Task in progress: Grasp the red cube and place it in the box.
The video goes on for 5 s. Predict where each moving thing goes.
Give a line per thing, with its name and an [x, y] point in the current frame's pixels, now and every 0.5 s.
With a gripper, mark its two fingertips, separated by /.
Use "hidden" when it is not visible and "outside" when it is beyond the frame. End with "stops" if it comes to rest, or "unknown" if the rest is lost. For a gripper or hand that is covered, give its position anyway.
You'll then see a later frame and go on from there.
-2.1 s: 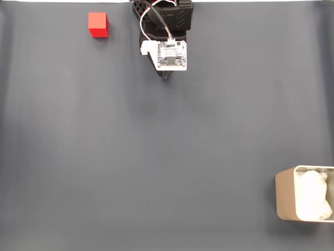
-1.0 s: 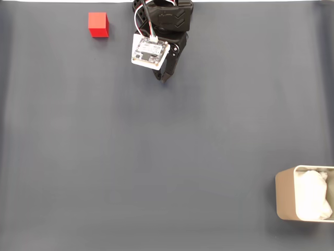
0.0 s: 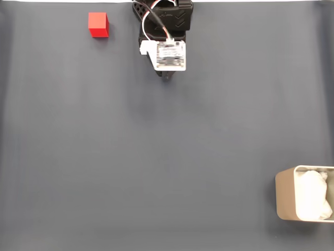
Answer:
black robot gripper: [161, 76]/[166, 78] [160, 76]/[165, 78] [160, 76]/[165, 78] [160, 76]/[165, 78] [160, 76]/[165, 78] [160, 76]/[165, 78] [161, 83]/[166, 84] [162, 84]/[169, 85] [139, 80]/[145, 83] [100, 64]/[105, 68] [71, 33]/[74, 39]

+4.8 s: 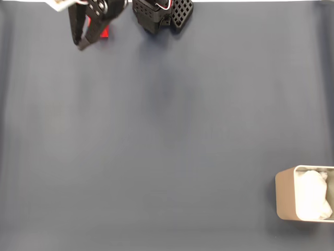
black robot gripper: [76, 44]/[80, 50] [63, 16]/[65, 23] outside outside outside [99, 0]/[103, 19] [98, 0]/[100, 25] [94, 0]/[95, 33] [94, 3]/[93, 38] [96, 7]/[96, 42] [99, 10]/[98, 44]

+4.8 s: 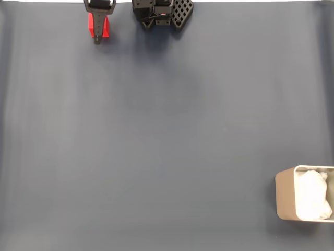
red cube: [99, 25] [99, 25] [99, 25] [99, 25] [98, 24] [98, 24] [96, 25] [78, 32] [82, 55] [91, 81] [126, 104]
black robot gripper: [98, 10]/[97, 44] [99, 11]/[98, 45] [100, 13]/[100, 47] [101, 14]/[100, 47] [100, 14]/[100, 38] [100, 14]/[100, 36] [99, 15]/[98, 37] [82, 22]/[83, 44] [82, 46]/[90, 66] [86, 73]/[105, 90] [116, 98]/[141, 109]

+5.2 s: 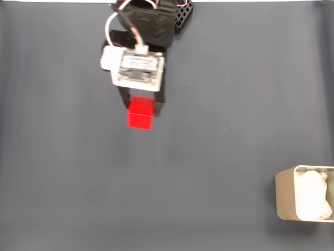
red cube: [141, 113] [190, 120] [233, 122] [262, 135] [284, 151] [302, 165] [314, 179] [325, 186] [326, 189] [325, 191] [323, 194]
black robot gripper: [129, 109]/[156, 116] [176, 120]/[205, 119] [218, 125]/[246, 115] [247, 139]/[274, 125] [269, 156]/[295, 141] [288, 170]/[313, 153] [301, 185]/[326, 168] [314, 191]/[333, 173] [315, 194]/[333, 176] [313, 197]/[333, 179] [312, 199]/[333, 181]

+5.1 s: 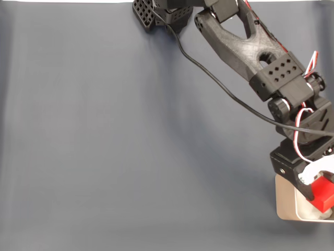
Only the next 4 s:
red cube: [323, 194] [324, 193] [304, 190] stops
black robot gripper: [312, 200]/[333, 182] [313, 199]/[333, 181] [316, 201]/[333, 175] [317, 201]/[333, 175] [314, 205]/[331, 184] [279, 216]/[288, 213] [181, 194]/[188, 194] [160, 127]/[167, 127] [161, 92]/[167, 94]

